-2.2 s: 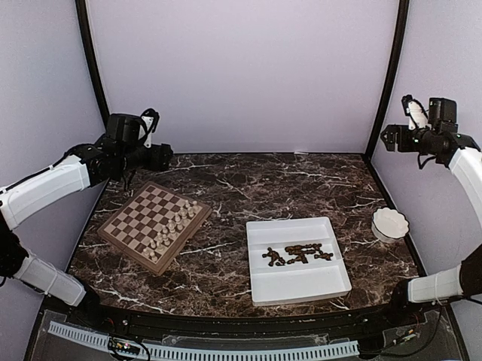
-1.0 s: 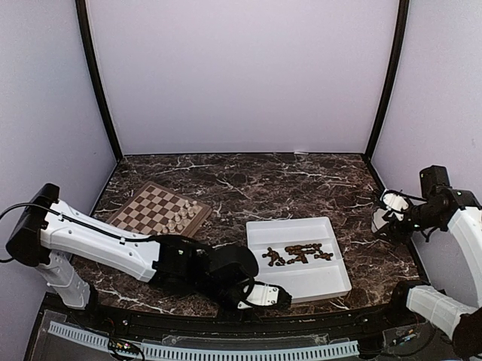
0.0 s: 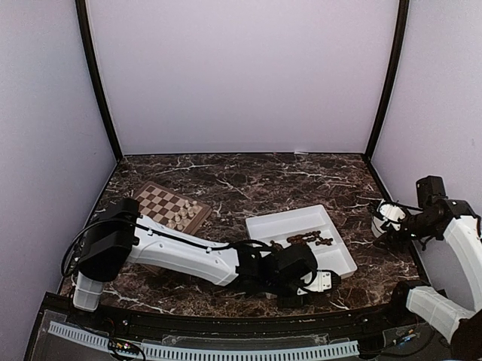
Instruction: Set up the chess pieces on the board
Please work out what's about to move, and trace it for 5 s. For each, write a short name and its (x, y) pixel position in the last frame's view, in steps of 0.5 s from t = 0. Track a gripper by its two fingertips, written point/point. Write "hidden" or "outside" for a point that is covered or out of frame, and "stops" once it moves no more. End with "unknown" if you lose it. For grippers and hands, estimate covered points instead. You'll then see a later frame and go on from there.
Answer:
wooden chessboard with white pieces: (155, 226) (155, 226) (155, 226) (155, 226) (155, 226) (156, 227) (170, 237) (193, 254) (207, 264) (226, 267) (234, 268)
white plastic tray: (300, 250) (300, 229) (300, 225) (300, 225) (300, 225) (300, 225) (300, 225) (301, 225) (305, 224) (313, 222) (316, 220)
dark chess pawn: hidden hidden hidden (277, 227) (277, 227) (277, 227) (277, 227) (278, 227) (282, 226) (290, 223) (293, 221)
dark chess rook: (294, 239) hidden hidden (294, 215) (294, 215) (294, 215) (294, 215) (295, 215) (298, 214) (306, 211) (310, 211)
dark chess piece: (314, 234) hidden hidden (308, 207) (308, 207) (308, 207) (308, 207) (309, 207) (313, 206) (321, 204) (325, 204)
robot's left gripper: (308, 281)/(308, 297) (326, 241)/(331, 255) (251, 148)/(270, 162) (118, 180)/(137, 174) (108, 205)/(118, 201) (116, 205)/(125, 200) (127, 217)/(136, 212) (144, 237)/(155, 232) (145, 256)/(157, 251) (161, 270)/(175, 268) (163, 245)/(179, 245)
robot's right gripper: (375, 244)/(383, 228) (376, 236)/(385, 223) (370, 230)/(380, 216) (343, 236)/(350, 219) (340, 236)/(347, 219) (339, 236)/(346, 220) (338, 237)/(345, 221) (338, 237)/(345, 221) (338, 238)/(345, 222) (342, 241)/(349, 224) (338, 229)/(344, 217)

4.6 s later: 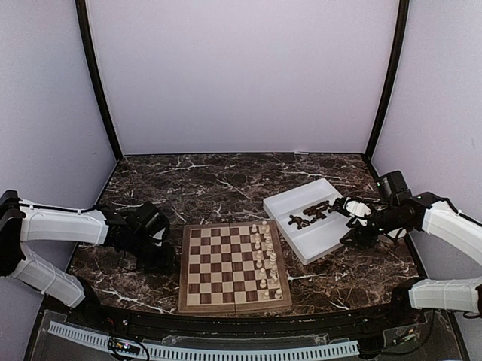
dark chess pawn: (293, 221) (293, 221) (293, 221) (293, 220) (294, 218) (295, 216) (297, 210) (299, 202) stops
robot's left gripper: (166, 271)/(180, 269) (169, 220)/(185, 221) (207, 172)/(220, 175) (208, 175)/(219, 178) (209, 177)/(220, 180) (211, 178)/(221, 180) (247, 175)/(256, 175) (283, 196)/(291, 193) (290, 206)/(297, 201) (294, 200)/(299, 197) (296, 198)/(298, 196)
robot's right gripper: (342, 241)/(349, 225) (335, 220)/(340, 209) (315, 205)/(319, 198) (306, 222)/(308, 215) (306, 223)/(308, 217) (303, 221)/(304, 218) (310, 213)/(311, 210) (310, 206)/(311, 203) stops

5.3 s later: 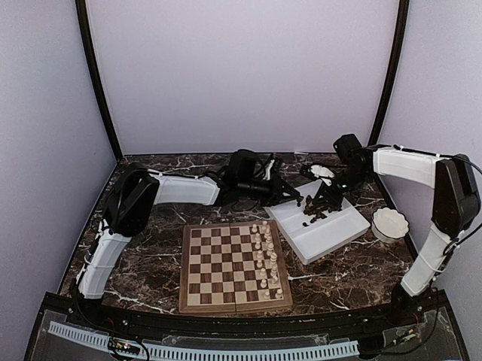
dark chess pawn: (299, 201) (295, 203) (266, 207) (230, 218) (204, 227) stops
dark chess rook: (309, 202) (312, 205) (312, 208) (311, 208) (311, 208) (311, 208) (311, 207) (311, 207) (310, 202) (308, 186) (307, 172)
robot's left gripper: (297, 198)/(298, 196) (293, 204)/(295, 203) (243, 183)/(246, 184) (209, 221)/(212, 223) (202, 226)/(205, 228) (204, 227)/(207, 229) (205, 228)/(208, 229) (200, 229)/(208, 233) (213, 188)/(226, 192) (268, 180)/(277, 184) (288, 174)/(291, 176)
robot's right gripper: (314, 203)/(316, 200) (317, 207)/(318, 205) (316, 213)/(318, 211) (316, 212)/(318, 209) (316, 211)/(318, 209) (316, 211)/(318, 209) (316, 211)/(318, 209) (316, 211)/(318, 209) (317, 205)/(319, 202) (312, 182)/(313, 180) (310, 175)/(311, 173)

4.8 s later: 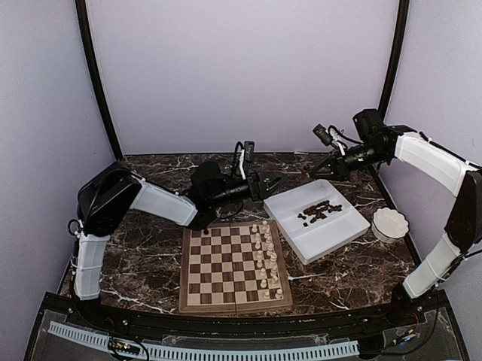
dark chess rook: (307, 172) (307, 171) (307, 170) (307, 169) (296, 180) (227, 194) (195, 208) (190, 224) (186, 237) (187, 238) (190, 235)
dark chess piece: (325, 204) (325, 204) (325, 204) (325, 204) (325, 204) (325, 190) (325, 186) (326, 188) stops
robot's left gripper: (281, 176)/(287, 178) (297, 172)/(299, 174) (302, 178)/(303, 178) (304, 178)/(305, 178) (300, 187)/(301, 187) (226, 180)/(229, 181) (172, 238)/(176, 240) (178, 238)/(181, 240) (181, 239)/(186, 241) (182, 238)/(188, 241) (186, 235)/(190, 237)
robot's right gripper: (311, 175)/(312, 173) (310, 175)/(311, 173) (312, 173)/(312, 172) (312, 173)/(313, 172) (321, 174)/(322, 172) (328, 190)/(329, 188) (329, 192)/(330, 191) (329, 196)/(331, 194) stops

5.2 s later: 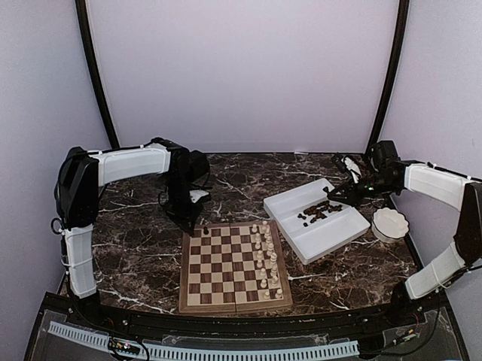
dark chess piece: (326, 190) (326, 190) (326, 190) (321, 192) (301, 189) (292, 196) (293, 195) (298, 193) (302, 178) (302, 172) (300, 172)
robot's left gripper: (188, 232)/(191, 233) (191, 229)/(194, 231) (190, 230)/(197, 233) (193, 189)/(206, 193) (258, 177)/(269, 176) (283, 188)/(291, 183) (291, 197)/(296, 193) (294, 194)/(296, 192) (295, 177)/(296, 175) stops
robot's right gripper: (329, 197)/(331, 195) (330, 197)/(331, 195) (330, 197)/(331, 195) (324, 201)/(325, 199) (304, 193)/(305, 189) (298, 202)/(298, 198) (298, 199)/(298, 195) (319, 172)/(321, 164) (313, 174)/(310, 175) (307, 171)/(305, 173) (305, 172)/(303, 173)

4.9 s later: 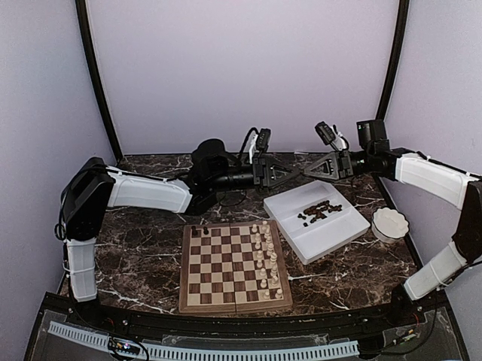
dark chess piece: (301, 172) (288, 167) (275, 161) (232, 201) (200, 242) (200, 246) hidden hidden hidden hidden hidden
robot's left gripper: (297, 174)/(298, 172) (298, 177)/(300, 173) (232, 158)/(245, 158) (133, 166)/(155, 161) (120, 180)/(143, 173) (121, 186)/(143, 180) (123, 191)/(145, 186) (125, 191)/(147, 186) (127, 193)/(148, 187) stops
robot's right gripper: (305, 172)/(303, 173) (305, 172)/(304, 173) (291, 151)/(292, 150) (232, 201)/(232, 198) (204, 241)/(204, 237) (205, 245)/(205, 241) (202, 247)/(202, 243) (201, 250)/(201, 242) (199, 250)/(199, 241) (198, 254)/(198, 243) (198, 254)/(198, 242)

